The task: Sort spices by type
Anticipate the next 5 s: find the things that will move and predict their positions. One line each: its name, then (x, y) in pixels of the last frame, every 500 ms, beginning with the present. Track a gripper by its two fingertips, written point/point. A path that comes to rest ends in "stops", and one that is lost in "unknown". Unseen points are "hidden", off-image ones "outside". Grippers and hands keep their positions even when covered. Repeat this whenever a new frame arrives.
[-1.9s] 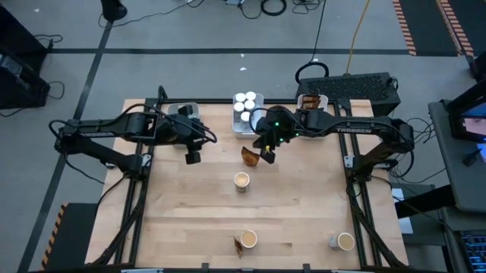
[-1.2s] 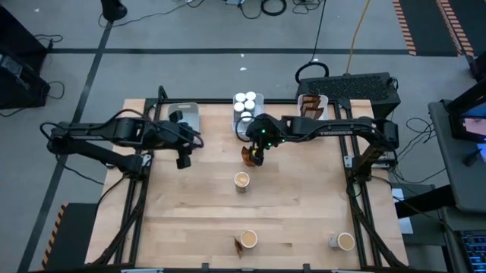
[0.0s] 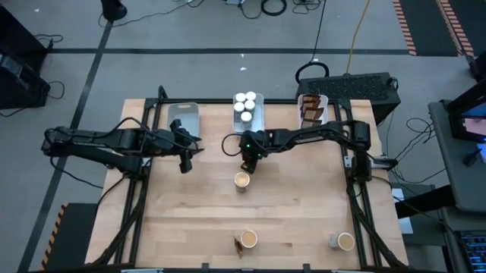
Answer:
brown spice packet: (250, 157) (254, 156) (257, 155) (270, 153) hidden hidden hidden hidden hidden (282, 169) (282, 169)
robot's left gripper: (202, 140)/(204, 149) (204, 138)/(207, 148) (207, 135)/(210, 145) (210, 131)/(212, 141) stops
robot's right gripper: (244, 160)/(248, 151) (246, 159)/(246, 158) (251, 155)/(251, 154) (280, 155)/(280, 153) (280, 165)/(279, 164) (285, 173)/(284, 171) (289, 178)/(287, 177) (289, 179)/(287, 178) (288, 175)/(282, 171) (283, 167)/(275, 159) (270, 150)/(278, 146)

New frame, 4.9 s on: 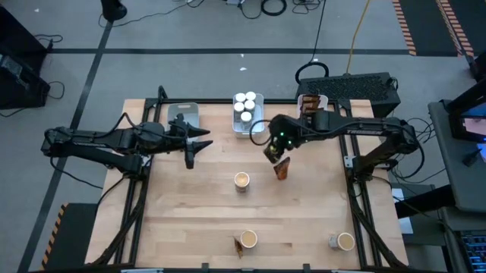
brown spice packet: (282, 169) (282, 169) (282, 169) (282, 170) (282, 169) (285, 160) (290, 149) (294, 140) hidden hidden hidden
robot's left gripper: (211, 132)/(213, 141) (213, 141)/(214, 151) (214, 148)/(214, 158) (214, 149)/(214, 159) (217, 151)/(217, 161) (219, 148)/(219, 157) (219, 141)/(220, 151) (219, 137)/(220, 146) (217, 131)/(220, 139) (216, 126)/(219, 134) (216, 126)/(219, 134)
robot's right gripper: (268, 151)/(274, 144) (279, 153)/(290, 153) (280, 164)/(290, 164) (279, 175)/(288, 174) (278, 170)/(286, 169) (282, 168)/(282, 168) (284, 155)/(285, 155) (306, 126)/(306, 126) (316, 125)/(316, 125) (316, 123)/(316, 123) (312, 128)/(312, 128)

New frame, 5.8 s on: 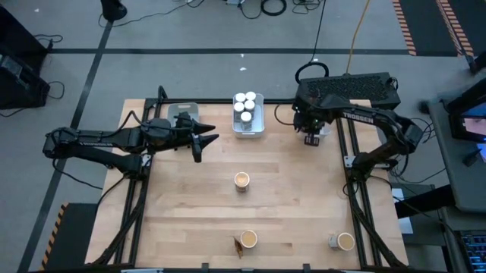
robot's left gripper: (216, 127)/(219, 135) (216, 127)/(219, 135) (216, 127)/(219, 135) (216, 127)/(219, 135) (216, 127)/(219, 135) (216, 127)/(219, 135) (216, 127)/(219, 135) (216, 127)/(219, 135) (221, 138)/(223, 146) (224, 165)/(221, 174) (219, 180)/(214, 190)
robot's right gripper: (310, 130)/(310, 130) (311, 128)/(311, 128) (313, 133)/(313, 131) (311, 133)/(312, 129) (311, 133)/(313, 127) (310, 129)/(312, 120) (313, 125)/(316, 115) (308, 132)/(311, 123) (291, 150)/(292, 140) (275, 164)/(276, 154) (265, 180)/(267, 168)

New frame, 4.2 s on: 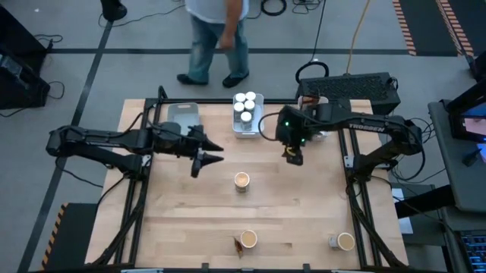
brown spice packet: (238, 246) (238, 246) (238, 246) (238, 246) (238, 246) (238, 247) (239, 249) (246, 234) (268, 161) (289, 117) (305, 127)
robot's left gripper: (224, 150)/(224, 159) (222, 171)/(219, 181) (218, 186)/(212, 196) (225, 222)/(219, 233) (238, 233)/(232, 243) (240, 240)/(233, 249) (233, 249)/(233, 250) (240, 235)/(240, 236) (260, 155)/(260, 155) (284, 108)/(284, 108) (304, 120)/(304, 120)
robot's right gripper: (283, 156)/(284, 145) (270, 170)/(271, 159) (266, 190)/(268, 178) (282, 218)/(281, 205) (292, 227)/(289, 213) (296, 226)/(294, 212) (295, 224)/(294, 210) (297, 219)/(295, 205) (307, 185)/(306, 170) (314, 140)/(320, 129) (315, 131)/(322, 120)

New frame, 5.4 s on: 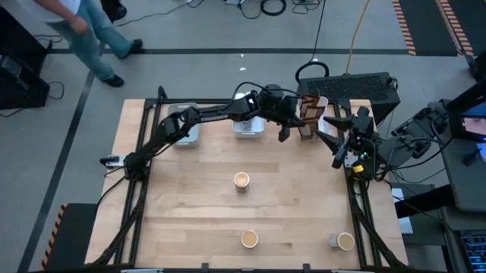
robot's left gripper: (305, 126)/(305, 126) (309, 115)/(309, 115) (305, 116)/(305, 116) (305, 118)/(305, 118) (303, 124)/(303, 124) (303, 122)/(304, 125) (304, 116)/(305, 122) (300, 116)/(301, 122) (286, 129)/(288, 135) (247, 163)/(247, 171) (219, 184)/(218, 192)
robot's right gripper: (317, 131)/(324, 119) (317, 131)/(324, 119) (317, 131)/(324, 119) (316, 133)/(323, 121) (316, 133)/(323, 121) (316, 133)/(323, 121) (316, 133)/(323, 121) (314, 147)/(319, 133) (316, 161)/(317, 146) (290, 175)/(292, 159) (256, 192)/(260, 179)

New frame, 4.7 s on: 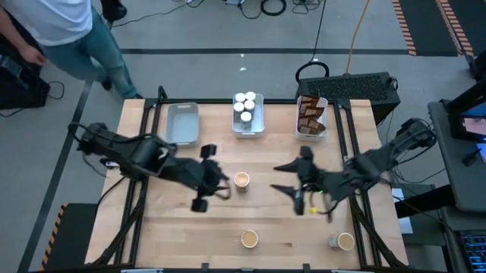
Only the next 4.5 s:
robot's left gripper: (231, 177)/(230, 185) (220, 184)/(218, 192) (228, 183)/(228, 192) (234, 170)/(235, 187) (237, 168)/(239, 185) (241, 171)/(243, 188) (245, 169)/(247, 188) (251, 167)/(251, 187) (250, 171)/(249, 191) (250, 172)/(249, 192)
robot's right gripper: (272, 184)/(275, 169) (252, 194)/(256, 181) (253, 188)/(256, 175) (258, 183)/(261, 170) (254, 178)/(257, 166) (256, 179)/(259, 166) stops

